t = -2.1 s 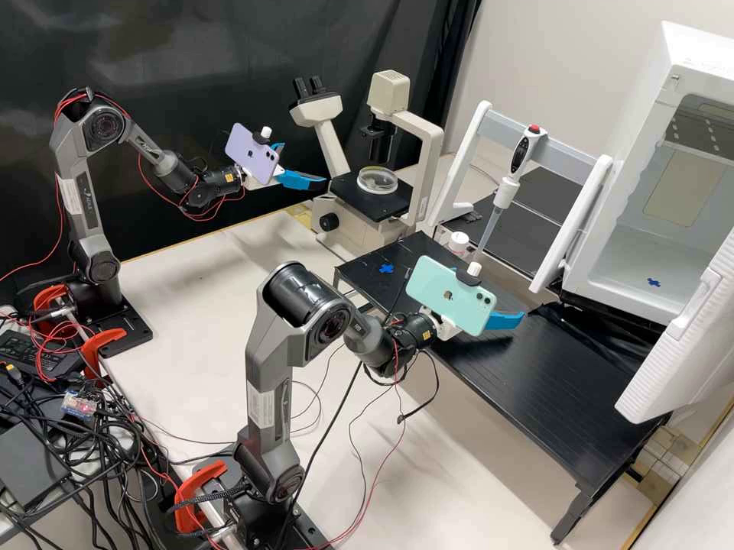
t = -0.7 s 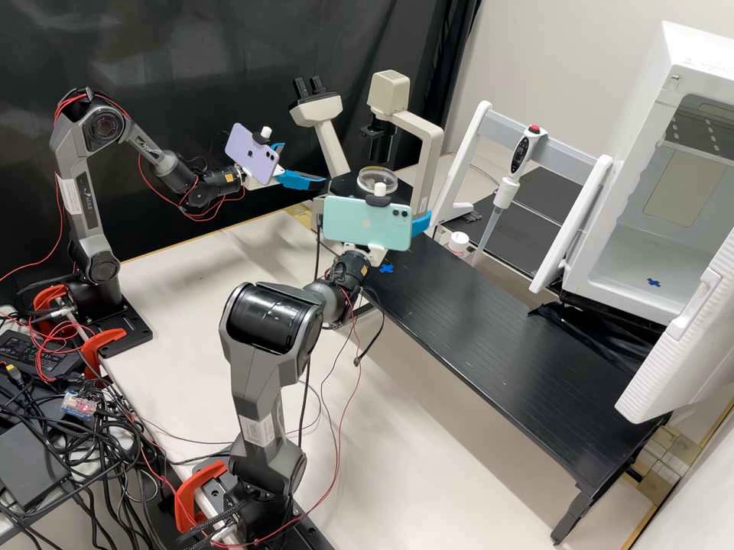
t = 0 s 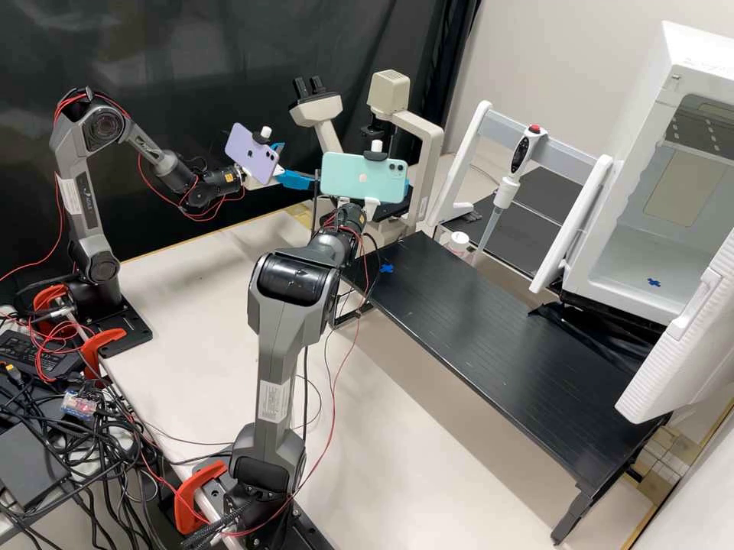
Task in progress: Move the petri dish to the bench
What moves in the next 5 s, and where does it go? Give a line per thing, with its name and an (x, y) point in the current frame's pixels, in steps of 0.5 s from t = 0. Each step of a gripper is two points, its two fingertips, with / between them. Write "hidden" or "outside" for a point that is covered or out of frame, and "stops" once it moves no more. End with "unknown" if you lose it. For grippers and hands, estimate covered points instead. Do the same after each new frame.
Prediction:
robot's right gripper: (409, 182)/(343, 168) (415, 178)/(352, 166) (408, 172)/(348, 162) (403, 176)/(345, 161) (407, 181)/(349, 172) (410, 185)/(353, 172) (400, 182)/(365, 173) (397, 184)/(364, 175) stops

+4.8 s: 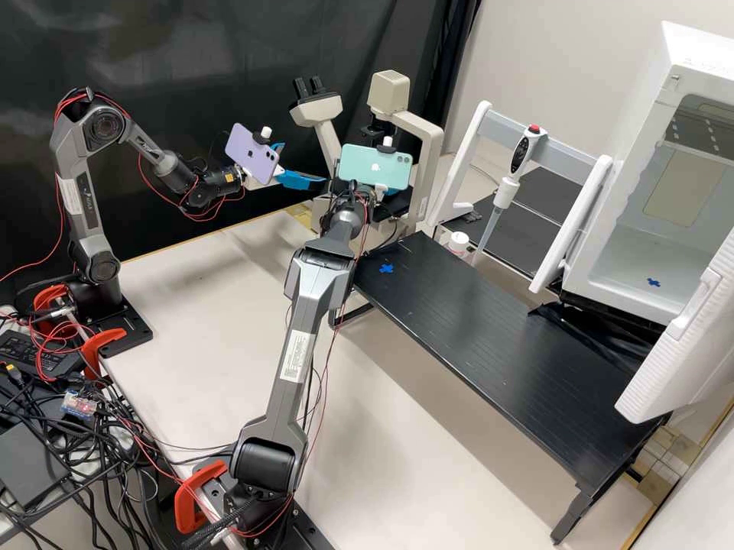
robot's right gripper: (397, 189)/(364, 180) (398, 193)/(365, 184) (402, 195)/(368, 187) (408, 191)/(373, 183) (413, 192)/(379, 184) (411, 185)/(377, 178) (410, 187)/(376, 179) (424, 196)/(366, 182) (424, 197)/(366, 186) (423, 206)/(366, 188) (421, 201)/(365, 182)

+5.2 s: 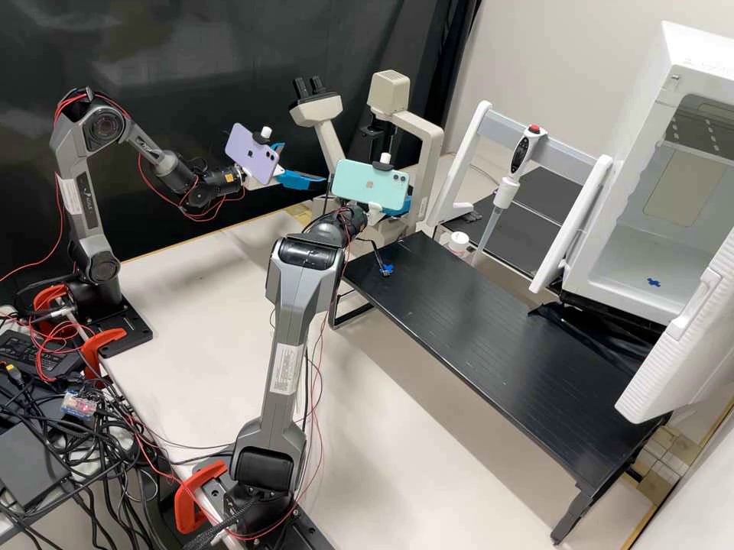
robot's right gripper: (421, 205)/(365, 185) (417, 213)/(362, 191) (418, 212)/(362, 189) (415, 208)/(359, 188) (404, 203)/(372, 191) (404, 203)/(372, 191) (407, 203)/(375, 190) (408, 204)/(376, 191) (409, 205)/(377, 191) (407, 196)/(374, 184) (402, 198)/(367, 187)

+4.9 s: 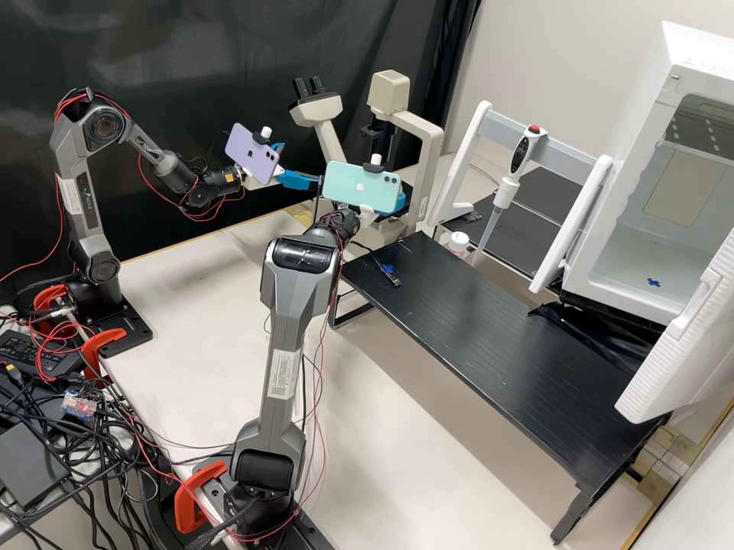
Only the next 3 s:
robot's right gripper: (403, 195)/(369, 184) (411, 222)/(377, 209) (425, 261)/(391, 243) (421, 268)/(386, 252) (432, 279)/(372, 250) (426, 276)/(366, 249) (426, 260)/(362, 235)

